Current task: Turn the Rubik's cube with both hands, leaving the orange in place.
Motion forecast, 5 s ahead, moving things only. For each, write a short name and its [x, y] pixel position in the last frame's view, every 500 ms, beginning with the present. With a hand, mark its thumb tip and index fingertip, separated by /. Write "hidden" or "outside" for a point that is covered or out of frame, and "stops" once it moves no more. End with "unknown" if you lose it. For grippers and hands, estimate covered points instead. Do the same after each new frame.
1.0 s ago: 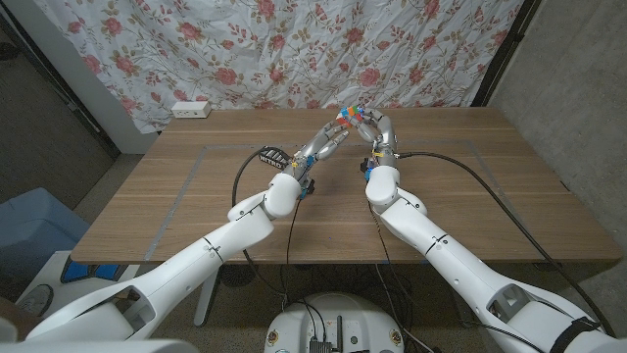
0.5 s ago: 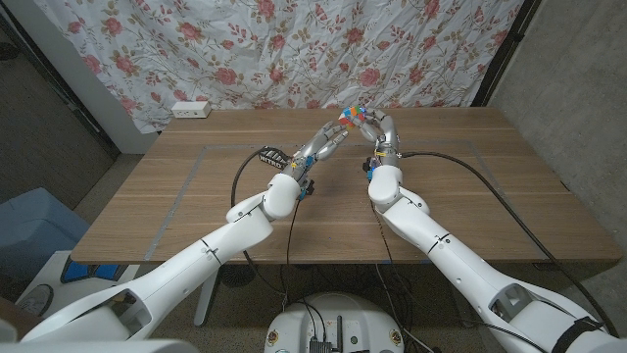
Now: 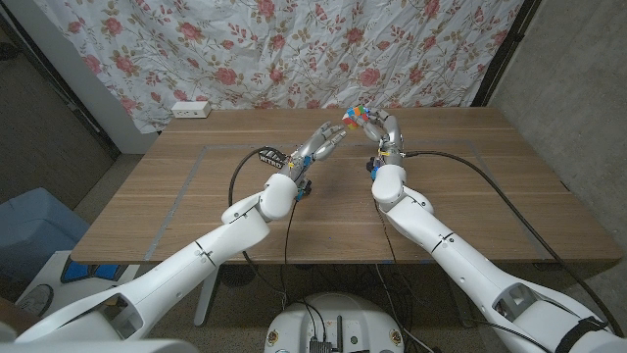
Rubik's cube: [356, 117] [359, 117] [361, 118] [360, 121] [359, 126] [358, 131] [357, 137] [356, 144] [355, 154] [353, 163] [351, 171]
left robot hand: [345, 132]/[342, 126] [337, 125]/[335, 119] [328, 118]/[326, 112] [316, 112]/[314, 108] [304, 110]/[302, 107] [293, 109]/[291, 110] [283, 110]/[280, 113] [272, 110]/[270, 117] [263, 113]/[261, 126] [259, 116]/[257, 136] [258, 118]/[256, 139]
right robot hand: [358, 120]/[364, 111] [361, 119]/[368, 111] [362, 120]/[370, 112] [362, 123]/[369, 115] [360, 127]/[366, 118] [359, 133]/[363, 123] [358, 139]/[362, 127] [357, 147]/[359, 134] [356, 155]/[356, 143] [355, 164]/[353, 152] [352, 172]/[351, 159]

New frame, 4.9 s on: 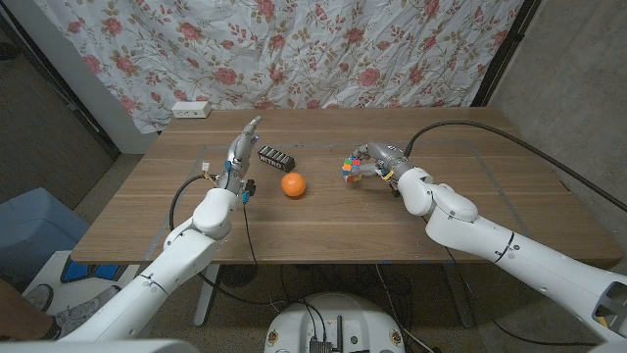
Rubik's cube: [352, 170] [349, 176] [348, 180] stops
left robot hand: [259, 118]/[257, 138] [255, 122]/[254, 141] [253, 124]/[252, 144] [253, 126]/[252, 146] [252, 126]/[252, 147] [250, 126]/[250, 147] [248, 126]/[249, 146] [248, 130]/[249, 149] [245, 133]/[249, 149] stops
right robot hand: [353, 171]/[352, 158] [350, 177]/[349, 165] [349, 180]/[348, 168] [348, 183]/[347, 170] [344, 189]/[346, 168] [342, 191]/[346, 167] [346, 186]/[345, 162] [346, 173]/[351, 153] [348, 158]/[357, 142] [358, 142]/[368, 132] [372, 130]/[380, 126]

